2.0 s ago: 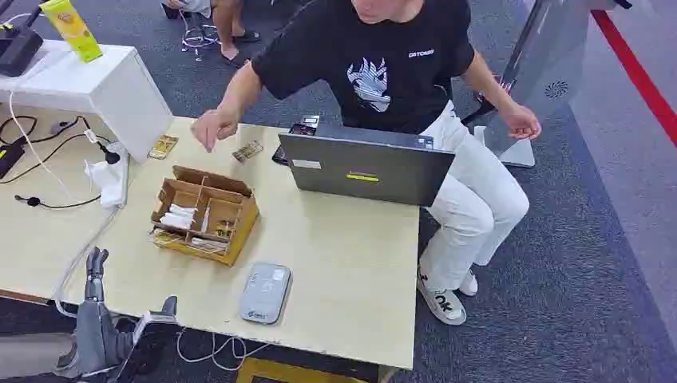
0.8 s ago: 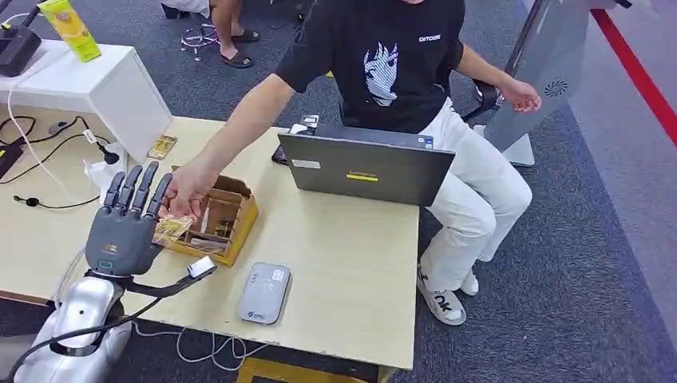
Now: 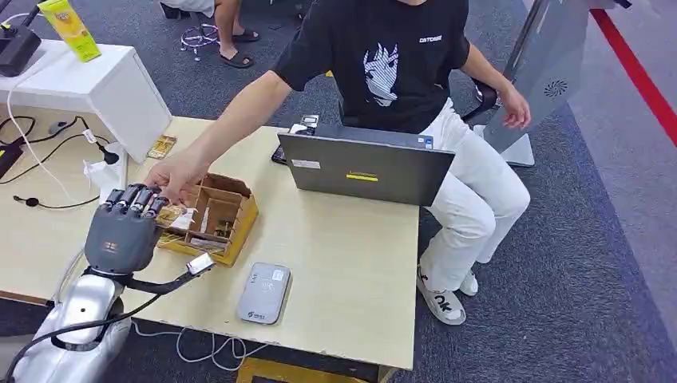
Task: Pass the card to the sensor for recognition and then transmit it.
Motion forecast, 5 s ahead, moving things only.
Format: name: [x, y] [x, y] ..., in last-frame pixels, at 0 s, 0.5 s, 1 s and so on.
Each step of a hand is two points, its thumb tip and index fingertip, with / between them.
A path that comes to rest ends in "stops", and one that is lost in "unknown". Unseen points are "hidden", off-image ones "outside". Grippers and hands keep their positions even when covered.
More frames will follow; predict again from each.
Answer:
gold printed card: [169, 216] [177, 216] [228, 242] [250, 260] [253, 271] [253, 273] [237, 237] [201, 199] [188, 188] [200, 174] [250, 156]
robot hand: [166, 220]/[165, 201] [171, 220]/[172, 205] [223, 249]/[229, 235] [247, 266]/[254, 253] [251, 275]/[258, 263] [252, 276]/[259, 264] [234, 243]/[237, 229] [197, 206]/[191, 193] [182, 196]/[176, 183] [177, 195]/[167, 171] [188, 206]/[171, 156]
human hand on the left: [165, 200]/[147, 188] [322, 91]/[333, 89] [338, 107]/[336, 116] [327, 120]/[320, 137] [296, 130]/[292, 153] [273, 138]/[269, 166] [272, 139]/[265, 166] [251, 154]/[242, 171] [203, 169]/[196, 180] [195, 173]/[192, 180] [248, 161]/[248, 167]
human hand on the right: [506, 122]/[518, 128] [490, 114]/[494, 120] [474, 107]/[477, 115] [454, 96]/[458, 105] [432, 83]/[435, 92] [419, 75]/[423, 84] [436, 86]/[442, 93] [435, 90]/[441, 98] [423, 88]/[428, 95] [414, 86]/[419, 92] [410, 83]/[415, 89]

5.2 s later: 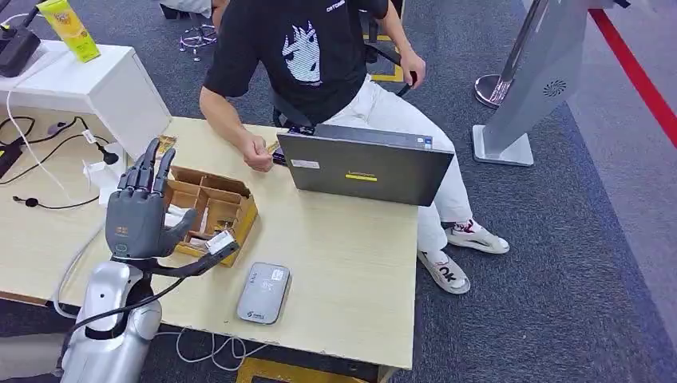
gold printed card: [270, 149] [272, 140] [270, 143] [272, 151] [270, 174] stops
robot hand: [193, 211]/[172, 149] [206, 249]/[204, 200] [203, 255]/[206, 199] [206, 248]/[208, 191] [220, 260]/[228, 207] [223, 269]/[236, 217] [212, 276]/[229, 224] [208, 280]/[226, 230] [205, 285]/[224, 235] stops
human hand on the left: [269, 157]/[271, 162] [275, 154]/[278, 158] [274, 158]/[277, 158] [272, 161]/[275, 162] [265, 175]/[267, 182] [266, 179]/[267, 190] [267, 180]/[269, 190] [249, 177]/[246, 187] [227, 173]/[216, 185] [208, 170]/[191, 183] [208, 170]/[191, 183]
human hand on the right: [408, 83]/[414, 88] [409, 81]/[415, 88] [341, 25]/[325, 26] [320, 2]/[297, 0] [322, 2]/[299, 0] [323, 2]/[299, 0] [323, 2]/[299, 0] [346, 40]/[332, 40] [375, 88]/[373, 91] [396, 127]/[404, 133] [388, 129]/[398, 135]

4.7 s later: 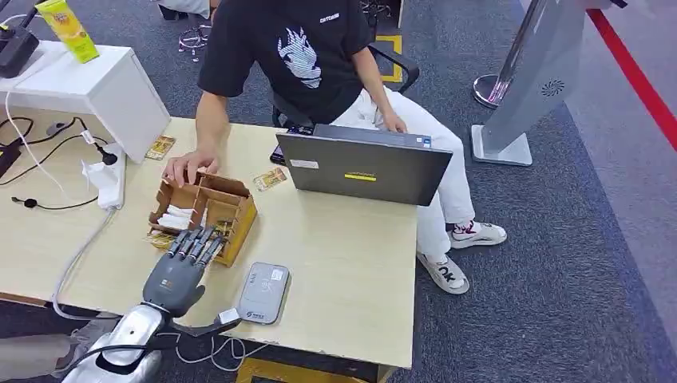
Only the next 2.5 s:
gold printed card: [165, 241] [165, 241] [165, 241] [163, 239] [170, 212] [170, 201]
robot hand: [203, 287]/[222, 239] [204, 280]/[219, 234] [206, 271]/[213, 245] [198, 260]/[206, 243] [188, 215]/[184, 203] [181, 200]/[175, 188]
human hand on the left: [208, 170]/[191, 183] [208, 170]/[191, 183] [208, 170]/[191, 183] [208, 171]/[192, 183] [189, 161]/[162, 180] [182, 175]/[156, 185]

